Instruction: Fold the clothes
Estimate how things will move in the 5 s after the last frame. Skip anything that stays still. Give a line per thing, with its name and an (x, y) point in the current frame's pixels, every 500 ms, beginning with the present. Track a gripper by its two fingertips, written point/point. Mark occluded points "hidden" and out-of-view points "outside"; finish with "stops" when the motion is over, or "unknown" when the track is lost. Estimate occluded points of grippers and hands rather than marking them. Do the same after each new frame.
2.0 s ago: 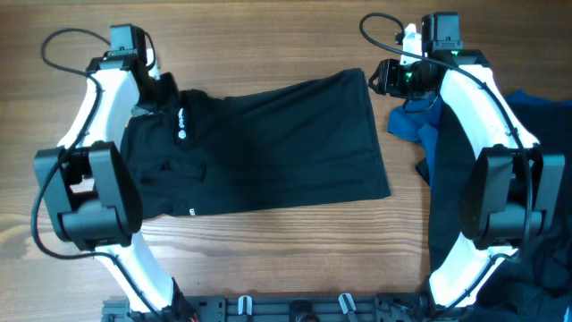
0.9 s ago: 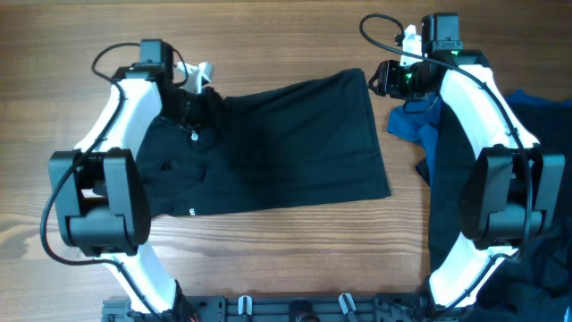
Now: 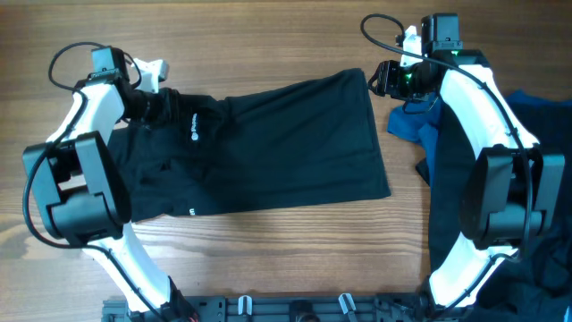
robot's left gripper: (176, 111)/(191, 109) (191, 130)/(191, 130) (164, 109)/(164, 109) (165, 106)/(183, 102) (188, 121)/(189, 121) (173, 106)/(173, 106) (176, 128)/(188, 125) (184, 128)/(184, 128) (158, 123)/(158, 123) (135, 145)/(149, 135) (164, 137)/(164, 137)

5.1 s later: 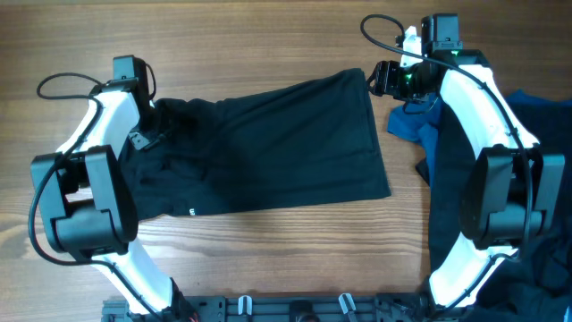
robot's left gripper: (166, 136)/(166, 136) (138, 124)/(148, 117) (150, 123)/(158, 120) (138, 125)/(138, 125) (127, 121)/(127, 121) (130, 121)/(130, 121) (131, 120)/(131, 120) (131, 120)/(131, 120) (131, 120)/(131, 120) (131, 122)/(132, 122) (133, 128)/(133, 128)
robot's right gripper: (368, 84)/(393, 89) (368, 84)/(394, 89) (368, 85)/(394, 90) (368, 86)/(394, 91) (361, 72)/(378, 75) (333, 73)/(345, 73) (366, 54)/(367, 54) (358, 50)/(375, 53) (342, 66)/(353, 68) (365, 64)/(365, 65) (342, 62)/(364, 64)

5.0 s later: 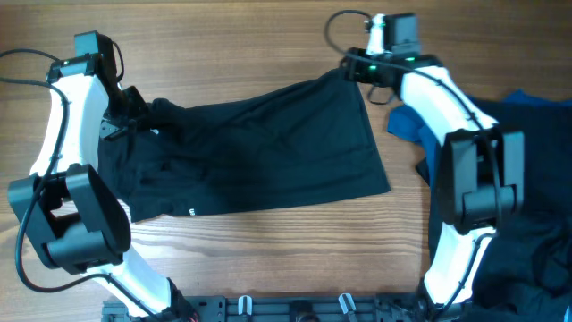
black polo shirt: (256, 152) (256, 152) (257, 152) (255, 154) (248, 161) (241, 167) (240, 169) (243, 170) (282, 162) (266, 162) (254, 164)
robot's left gripper: (133, 128)/(133, 128) (134, 128)/(134, 128) (135, 128)/(135, 128) (133, 135)/(133, 135) (121, 158)/(121, 158) (116, 179)/(121, 175) (128, 168)/(139, 161) (163, 180)/(163, 180) (163, 164)/(165, 162) (155, 144)/(158, 142) (155, 144)/(158, 142)
robot's right gripper: (342, 62)/(364, 64) (338, 58)/(358, 62) (345, 66)/(345, 66) (370, 68)/(371, 68) (377, 117)/(378, 118) (369, 127)/(390, 132) (365, 137)/(387, 142) (351, 157)/(362, 162) (403, 140)/(404, 140) (342, 132)/(343, 132) (273, 143)/(288, 144)

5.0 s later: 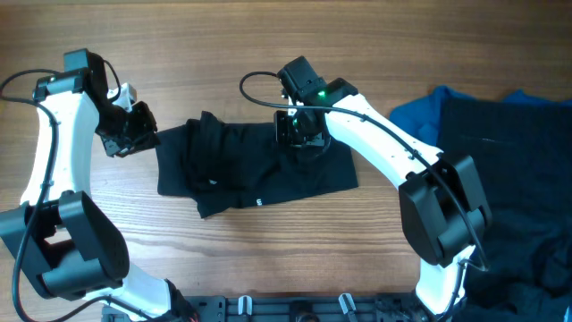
black polo shirt: (254, 164) (254, 164) (254, 163) (258, 163) (269, 163) (279, 162) (260, 157) (246, 153) stops
robot's left gripper: (155, 144)/(158, 142) (153, 145)/(160, 141) (145, 149)/(163, 139) (159, 175)/(192, 160) (194, 169)/(212, 164) (214, 168)/(215, 168) (191, 132)/(191, 132) (256, 132)/(272, 133) (207, 129)/(221, 126) (216, 148)/(225, 147) (215, 146)/(226, 145)
robot's right gripper: (273, 143)/(288, 144) (307, 144)/(307, 144) (267, 143)/(269, 143) (302, 162)/(306, 163) (303, 166)/(307, 167) (307, 169)/(309, 170) (318, 169)/(320, 170) (317, 169)/(320, 169) (295, 143)/(313, 144) (296, 142)/(297, 142) (288, 176)/(298, 175)

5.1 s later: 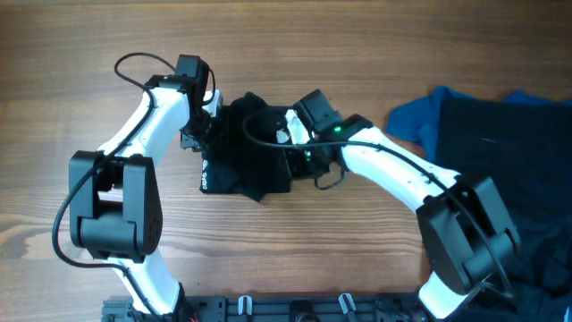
black polo shirt: (249, 149) (249, 149) (249, 149) (250, 147) (253, 146) (254, 145) (256, 143) stops
robot's left gripper: (215, 146)/(227, 145) (214, 146)/(227, 144) (214, 146)/(227, 144) (214, 146)/(228, 144) (202, 166)/(224, 161) (221, 178)/(223, 178) (217, 177)/(234, 173) (218, 177)/(231, 174) (217, 177)/(232, 174) (209, 190)/(230, 186) (177, 134)/(210, 119)
robot's right gripper: (272, 175)/(288, 173) (287, 155)/(287, 155) (256, 184)/(272, 183) (271, 172)/(271, 173) (278, 175)/(290, 175) (270, 182)/(271, 182) (283, 165)/(294, 165) (273, 185)/(286, 187) (287, 174)/(287, 174) (309, 149)/(321, 149) (276, 119)/(277, 119)

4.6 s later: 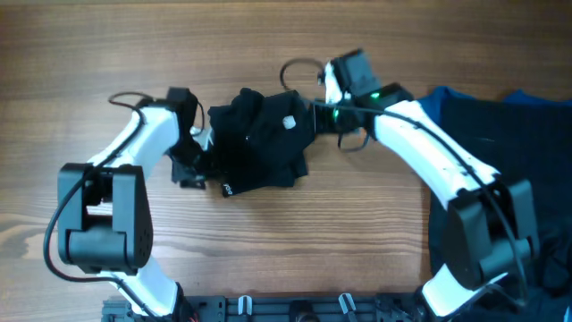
black polo shirt: (260, 142) (258, 142) (260, 142) (263, 149) (157, 114) (100, 114) (92, 116) stops
robot's left gripper: (206, 187)/(226, 182) (186, 139)/(218, 122) (218, 143)/(244, 128) (250, 140)/(252, 139) (151, 104)/(152, 102) (64, 151)/(72, 118) (76, 139)/(113, 114) (105, 179)/(163, 170) stops
robot's right gripper: (303, 120)/(315, 120) (272, 134)/(273, 134) (272, 146)/(273, 146) (275, 151)/(276, 151) (307, 124)/(308, 124) (311, 129)/(311, 129) (339, 111)/(344, 110) (370, 143)/(424, 127) (372, 164)/(426, 153) (419, 176)/(473, 174) (400, 171)/(447, 170)

